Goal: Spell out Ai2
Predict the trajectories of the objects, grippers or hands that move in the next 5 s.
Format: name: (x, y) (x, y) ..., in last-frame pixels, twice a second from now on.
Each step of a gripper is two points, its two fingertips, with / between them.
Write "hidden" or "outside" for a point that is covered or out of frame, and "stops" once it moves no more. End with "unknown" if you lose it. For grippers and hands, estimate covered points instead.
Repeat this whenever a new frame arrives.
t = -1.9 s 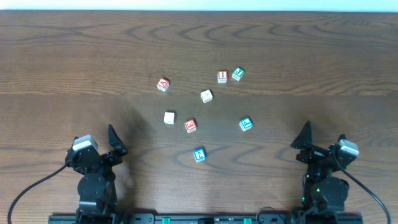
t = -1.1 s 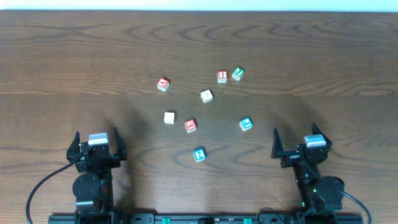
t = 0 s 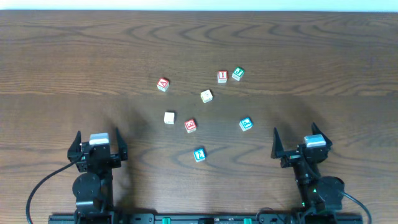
left gripper: (79, 130)/(117, 127) (68, 121)/(111, 117) (28, 111)/(91, 114) (99, 116)/(117, 114) (116, 103)/(123, 110) (120, 96)/(133, 102) (126, 91)/(146, 93) (129, 88)/(154, 87) (127, 89)/(151, 88) stops
right gripper: (275, 127)/(313, 122) (286, 124)/(327, 121) (323, 134)/(379, 130) (297, 132)/(314, 135) (288, 122)/(296, 120) (260, 108)/(275, 109) (225, 93)/(249, 101) (200, 83)/(228, 99) (193, 84)/(215, 106) (196, 85)/(215, 105) (199, 87)/(214, 103)

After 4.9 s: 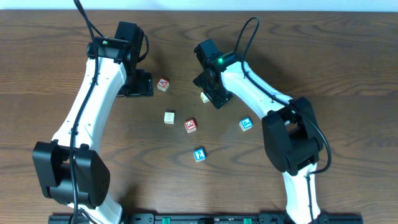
cream wooden block with yellow markings: (206, 96) (206, 98) (223, 101) (243, 99) (254, 97) stops
right gripper: (198, 85)/(215, 103) (201, 93)/(211, 102) (217, 98)/(229, 103) (237, 97)/(249, 100) (241, 91)/(257, 93) (226, 80)/(248, 81) (217, 75)/(240, 74) (216, 77)/(234, 76) (215, 78)/(230, 76) stops

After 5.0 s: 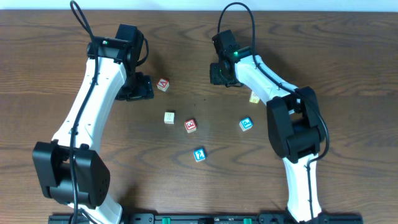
right gripper: (216, 77)/(228, 77) (225, 72)/(237, 71) (236, 111)/(251, 111) (232, 126)/(247, 128) (213, 106)/(227, 109) (208, 94)/(221, 96) (204, 94)/(216, 96) (199, 95)/(212, 96) stops

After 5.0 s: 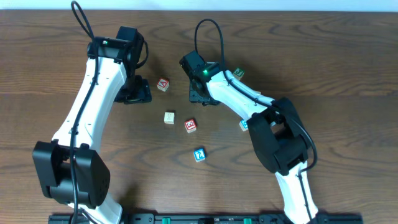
red letter A block: (163, 85) (163, 85) (163, 85) hidden hidden hidden hidden hidden (163, 83) (176, 90) (191, 92)
left gripper: (124, 95)/(148, 94) (130, 98)/(157, 85) (137, 101)/(166, 76) (150, 104)/(171, 78) (158, 104)/(171, 79) (159, 97)/(169, 79) (160, 92)/(167, 79) (160, 89)/(168, 80) (157, 85)/(169, 81) (170, 90)/(182, 91) (185, 91)/(197, 93)
right gripper: (198, 96)/(212, 96) (217, 84)/(234, 87) (236, 72)/(257, 77) (255, 71)/(277, 78) (268, 76)/(291, 83) (272, 79)/(295, 86) stops

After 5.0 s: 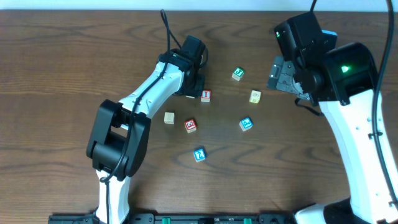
left gripper: (185, 91)/(197, 93) (183, 93)/(196, 95) (182, 96)/(194, 97) (182, 95)/(195, 96) (182, 95)/(195, 96) (182, 96)/(195, 96) (180, 96)/(191, 97) (179, 97)/(187, 98) (180, 97)/(187, 98) stops

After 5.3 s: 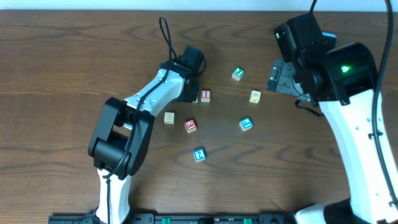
left gripper: (184, 96)/(189, 97) (185, 96)/(190, 97) (186, 95)/(191, 97) (186, 95)/(191, 96) (187, 95)/(191, 96) (182, 96)/(188, 98) (170, 100)/(176, 101) (150, 115)/(157, 120) (128, 138)/(134, 148) (111, 156)/(117, 163) (110, 156)/(116, 163)
right gripper: (272, 83)/(295, 89) (272, 83)/(295, 89) (272, 83)/(295, 89) (272, 83)/(295, 89) (272, 83)/(295, 89) (272, 83)/(295, 89) (276, 86)/(300, 93) (271, 106)/(296, 107) (253, 136)/(277, 129) (214, 171)/(235, 161) (203, 177)/(221, 168)

